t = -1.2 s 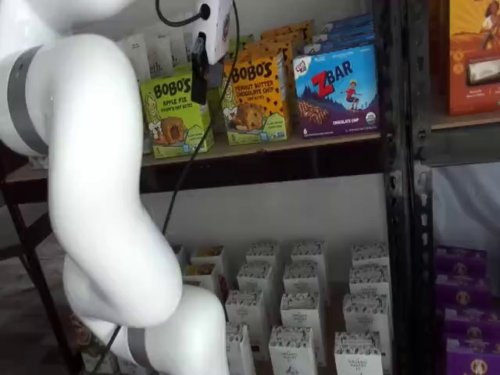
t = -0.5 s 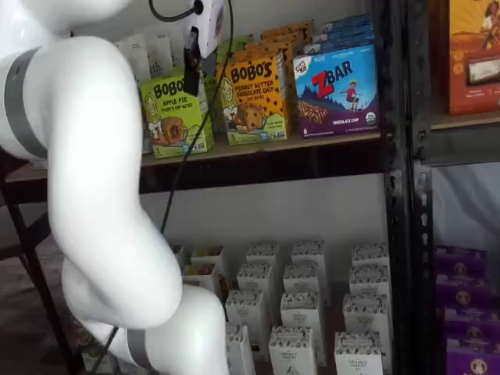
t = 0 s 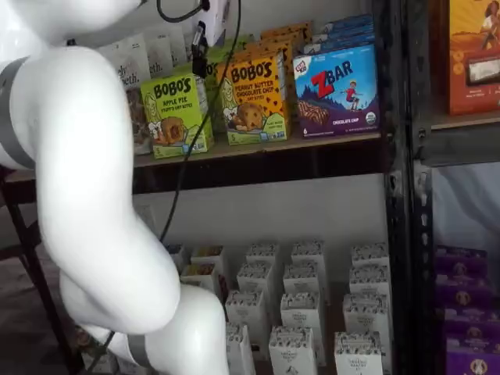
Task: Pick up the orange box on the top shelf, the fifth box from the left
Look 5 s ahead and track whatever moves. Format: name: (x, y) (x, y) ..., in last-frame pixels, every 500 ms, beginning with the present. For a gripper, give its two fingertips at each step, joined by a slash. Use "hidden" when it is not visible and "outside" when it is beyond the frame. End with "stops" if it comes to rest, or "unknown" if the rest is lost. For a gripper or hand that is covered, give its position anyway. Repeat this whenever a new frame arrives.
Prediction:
gripper: (201, 73)/(218, 46) (218, 74)/(232, 43) (233, 85)/(245, 56) (237, 84)/(249, 59) (240, 85)/(251, 62) (239, 87)/(249, 66) (240, 90)/(250, 68) (242, 91)/(252, 70) (243, 91)/(252, 73) (244, 91)/(251, 76) (244, 91)/(250, 78)

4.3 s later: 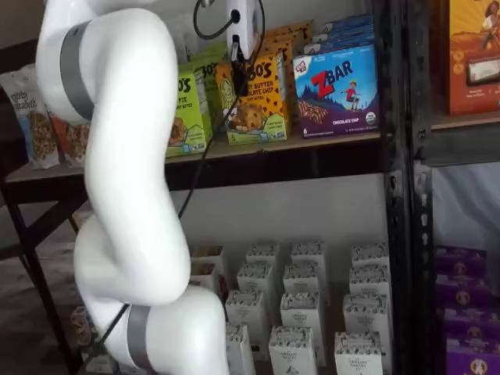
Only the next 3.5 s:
orange Bobo's peanut butter box: (254, 98) (253, 98) (253, 97) (252, 96) (247, 92) (240, 88) (230, 87) (223, 96)
gripper: (244, 91)/(251, 76) (244, 91)/(251, 76) (245, 90)/(250, 81) (243, 88)/(248, 79) (242, 84)/(246, 75) (230, 77)/(236, 69) (218, 76)/(224, 67) (210, 85)/(216, 76)

